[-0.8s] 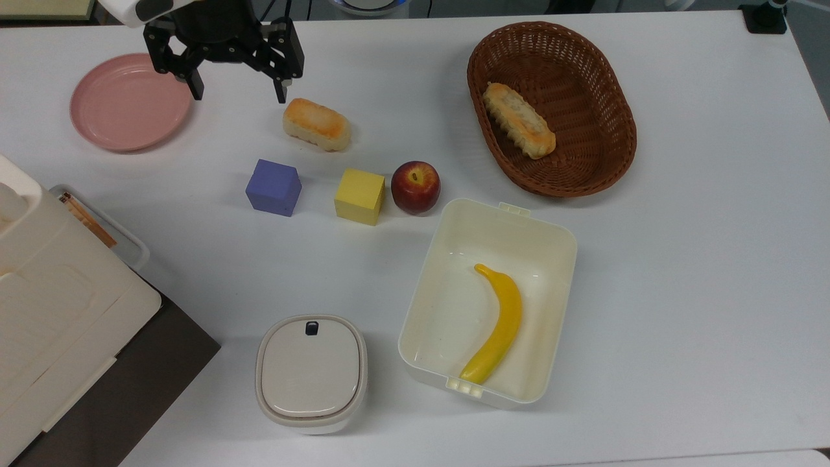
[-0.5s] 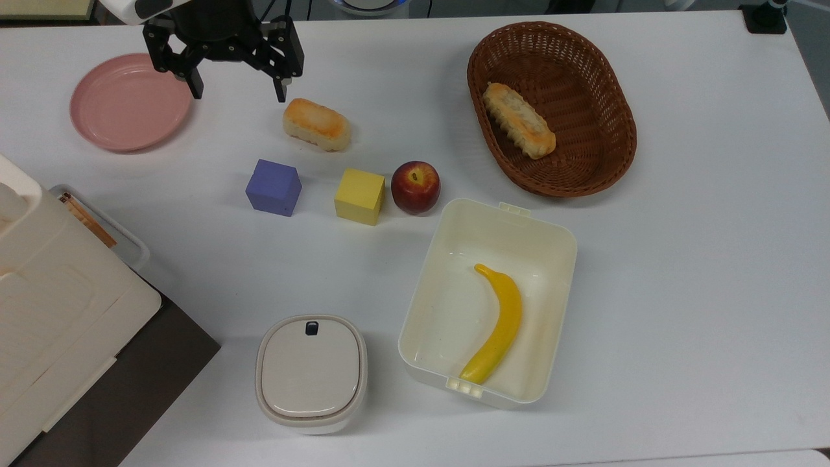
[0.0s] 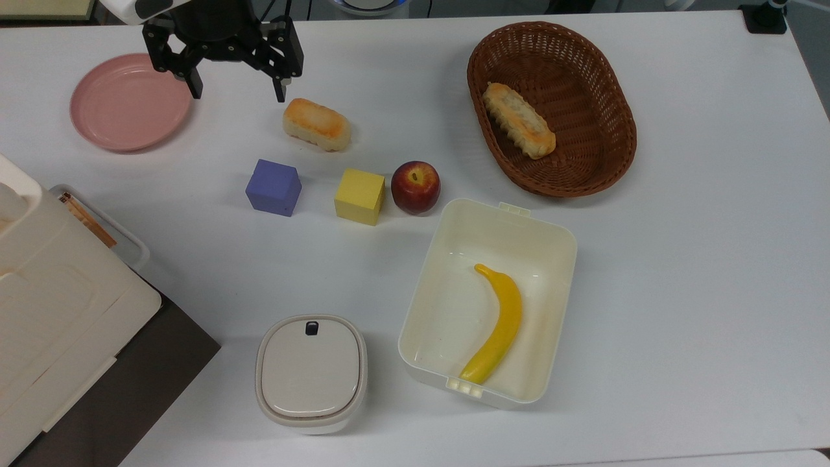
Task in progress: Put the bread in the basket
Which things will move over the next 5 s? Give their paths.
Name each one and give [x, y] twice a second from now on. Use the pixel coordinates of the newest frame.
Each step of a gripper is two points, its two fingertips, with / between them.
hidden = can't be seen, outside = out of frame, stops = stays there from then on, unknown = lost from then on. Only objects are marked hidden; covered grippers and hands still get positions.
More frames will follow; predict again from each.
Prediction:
gripper: [201, 92]/[277, 95] [201, 92]/[277, 95] [202, 92]/[279, 96] [203, 92]/[279, 96] [203, 92]/[279, 96] [206, 93]/[282, 96] [233, 75]/[301, 61] [249, 96]/[306, 71] [276, 127]/[323, 98] [289, 132]/[323, 109] [308, 123]/[311, 121]

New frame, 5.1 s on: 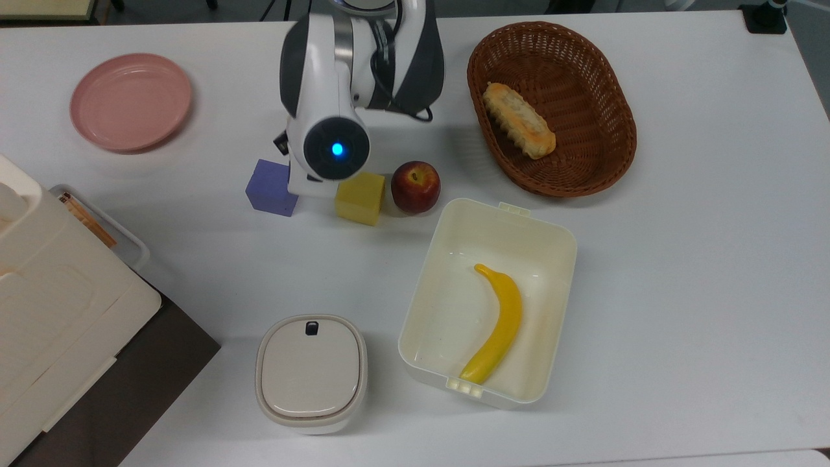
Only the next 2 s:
short golden bread roll: hidden [362, 87] [447, 64] [508, 107] [509, 112]
gripper: [307, 119]/[310, 117] [339, 84]/[341, 82] [436, 60]/[438, 58] [491, 55]/[514, 44] [415, 71]/[476, 54]

